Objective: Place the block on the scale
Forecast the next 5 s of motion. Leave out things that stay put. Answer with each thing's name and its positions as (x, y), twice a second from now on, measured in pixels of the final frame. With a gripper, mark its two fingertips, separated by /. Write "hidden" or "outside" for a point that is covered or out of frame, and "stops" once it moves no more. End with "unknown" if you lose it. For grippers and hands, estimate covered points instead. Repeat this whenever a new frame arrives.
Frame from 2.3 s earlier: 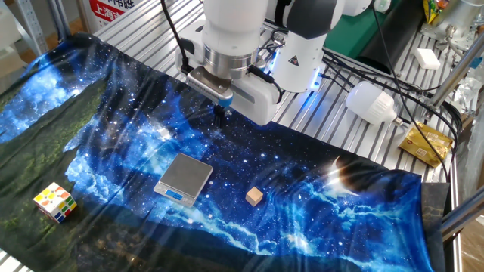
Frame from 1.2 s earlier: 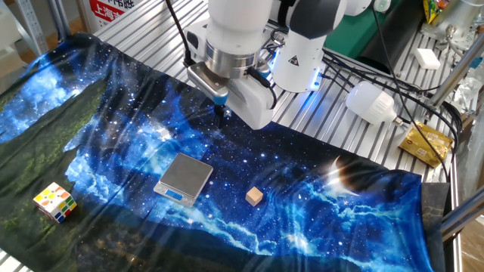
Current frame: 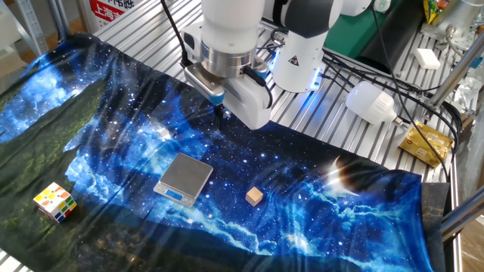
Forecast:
gripper: (221, 127)/(221, 127) (220, 127)/(220, 127) (220, 127)/(220, 127) (220, 127)/(220, 127) (229, 127)/(229, 127) (245, 125)/(245, 125) (264, 126)/(264, 126) (269, 135)/(269, 135) stops

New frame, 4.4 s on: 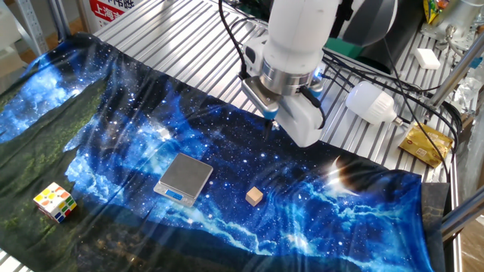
gripper: (268, 137)/(268, 137) (269, 137)/(269, 137) (270, 138)/(270, 138) (273, 149)/(273, 149) (274, 157)/(274, 157) (272, 168)/(272, 168) (268, 175)/(268, 175) (264, 182)/(264, 182) (261, 188)/(261, 188) (259, 191)/(259, 191) (258, 192)/(258, 192)

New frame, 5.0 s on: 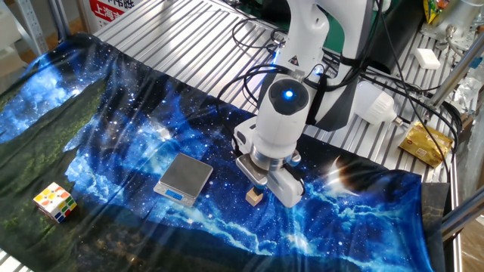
gripper: (258, 192)/(258, 192) (257, 192)/(257, 192) (257, 192)/(257, 192) (257, 192)/(257, 192) (247, 182)/(266, 207) (247, 183)/(266, 208) (246, 185)/(266, 210) (246, 185)/(266, 210) (246, 185)/(266, 210) (246, 185)/(266, 210) (253, 194)/(259, 201)

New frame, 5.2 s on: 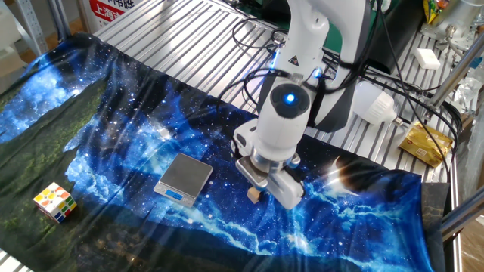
small wooden block: (255, 194) (250, 190) (246, 185) (246, 185) (246, 184) (245, 184) (229, 180) (212, 177) (205, 175) (198, 175) (189, 173)
gripper: (254, 190)/(260, 197) (252, 185)/(259, 192) (244, 181)/(252, 188) (244, 180)/(251, 188) (246, 180)/(251, 188) (245, 179)/(251, 187) (232, 176)/(239, 183) (213, 171)/(220, 178) (203, 170)/(210, 176) (198, 169)/(206, 176) (187, 169)/(195, 174)

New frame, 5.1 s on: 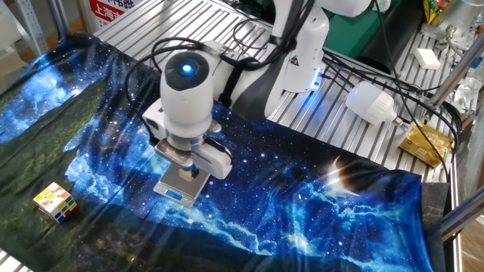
gripper: (185, 169)/(193, 174) (181, 168)/(190, 173) (182, 169)/(191, 173) (183, 171)/(191, 176) (183, 171)/(191, 176) (183, 171)/(191, 176) (183, 171)/(191, 176) (183, 171)/(191, 176) (177, 164)/(204, 181) (179, 163)/(206, 180) (191, 156)/(218, 176)

